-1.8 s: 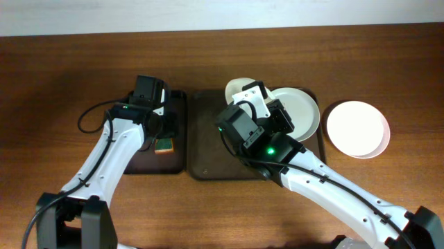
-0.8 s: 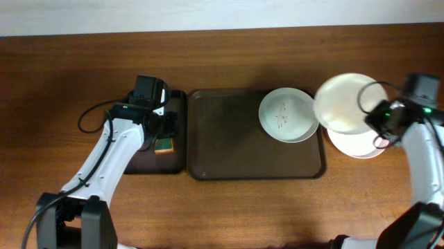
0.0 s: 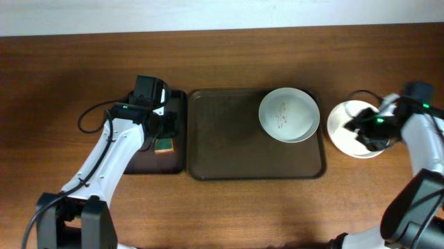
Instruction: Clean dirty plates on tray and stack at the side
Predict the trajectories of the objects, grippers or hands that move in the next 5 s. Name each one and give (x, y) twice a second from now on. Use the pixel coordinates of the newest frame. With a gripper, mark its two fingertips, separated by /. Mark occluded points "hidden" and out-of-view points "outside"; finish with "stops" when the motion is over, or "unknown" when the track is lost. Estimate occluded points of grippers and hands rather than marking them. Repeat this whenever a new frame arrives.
pale blue plate: (289, 115) (287, 115) (271, 122) (243, 138) (243, 138) (243, 138) (243, 138) (243, 138) (242, 138) (239, 138) (239, 138)
green and orange sponge: (164, 139) (164, 139) (164, 139) (164, 139) (164, 135) (160, 119) (149, 96) (143, 86) (143, 87) (162, 119) (189, 128)
robot's left gripper: (152, 130)/(176, 128) (151, 130)/(176, 128) (151, 130)/(177, 128) (155, 133)/(179, 132) (168, 140)/(168, 140) (161, 117)/(161, 117) (152, 98)/(152, 98) (146, 89)/(146, 89) (145, 89)/(145, 89) (165, 129)/(165, 129) (195, 125)/(195, 125)
robot's right gripper: (341, 126)/(352, 136) (305, 135)/(317, 141) (287, 140)/(287, 140) (271, 142)/(272, 142) (271, 142)/(272, 142) (271, 142)/(272, 142) (271, 142)/(272, 142) (271, 142)/(272, 142) (271, 142)/(271, 142) (267, 142)/(267, 142) (267, 142)/(267, 142)

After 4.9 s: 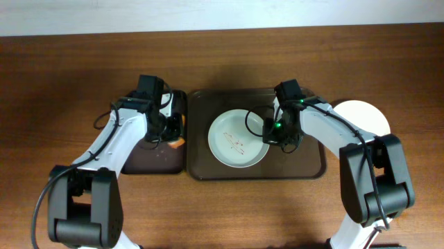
green and orange sponge: (176, 131) (227, 118) (245, 138) (240, 140) (229, 136) (222, 134) (232, 138) (242, 146) (227, 140) (198, 126) (170, 130)
robot's left gripper: (181, 133)/(181, 133) (233, 122)/(233, 122) (252, 146)/(252, 146) (249, 149)/(249, 149) (246, 154)/(246, 154) (220, 136)/(220, 136) (232, 138)/(232, 138) (246, 152)/(246, 152) (238, 148)/(238, 148) (208, 130)/(208, 130) (160, 129)/(160, 129)

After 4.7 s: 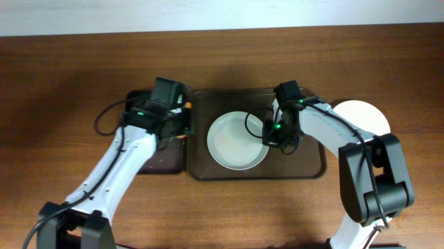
pale blue plate: (238, 140) (238, 140) (238, 140) (238, 140) (238, 140) (240, 142) (258, 122) (262, 111) (269, 103) (310, 104) (364, 120)
green and orange sponge: (183, 120) (162, 136) (163, 139) stops
robot's left gripper: (182, 123)/(182, 123) (162, 139)/(162, 139) (158, 136)/(173, 139) (167, 131)/(167, 131) (160, 143)/(176, 144) (161, 149)/(172, 149) (146, 125)/(179, 126) stops
robot's right gripper: (266, 144)/(267, 144) (266, 144)/(267, 144) (266, 144)/(267, 144) (266, 144)/(267, 144) (266, 144)/(267, 144) (268, 145)/(268, 145) (292, 116)/(293, 116) (288, 106)/(288, 106) (287, 100)/(287, 100) (350, 111)/(350, 111) (392, 140)/(393, 141)

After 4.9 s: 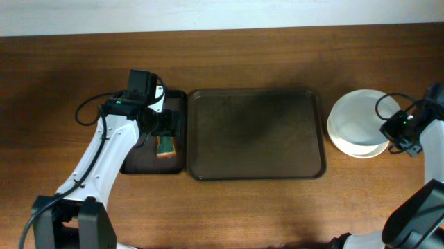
pale blue plate: (365, 118) (359, 127) stops
robot's left gripper: (146, 125)/(179, 126) (146, 125)/(179, 126) (131, 143)/(164, 137) (124, 143)/(161, 138) (112, 158)/(153, 156) (112, 158)/(153, 156) (112, 158)/(153, 156) (112, 158)/(153, 156) (112, 158)/(153, 156) (112, 158)/(153, 156) (109, 162)/(150, 160)
robot's right gripper: (391, 138)/(391, 138) (351, 124)/(363, 136) (284, 141)/(314, 142) (301, 145)/(337, 141) (315, 161)/(354, 156) (317, 164)/(357, 159) (315, 152)/(354, 146) (306, 151)/(343, 144) (302, 155)/(338, 148) stops

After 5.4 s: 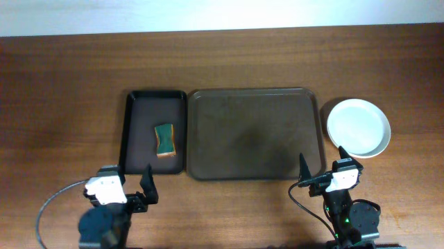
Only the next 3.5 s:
robot's left gripper: (111, 168)/(149, 165) (118, 155)/(156, 157) stops

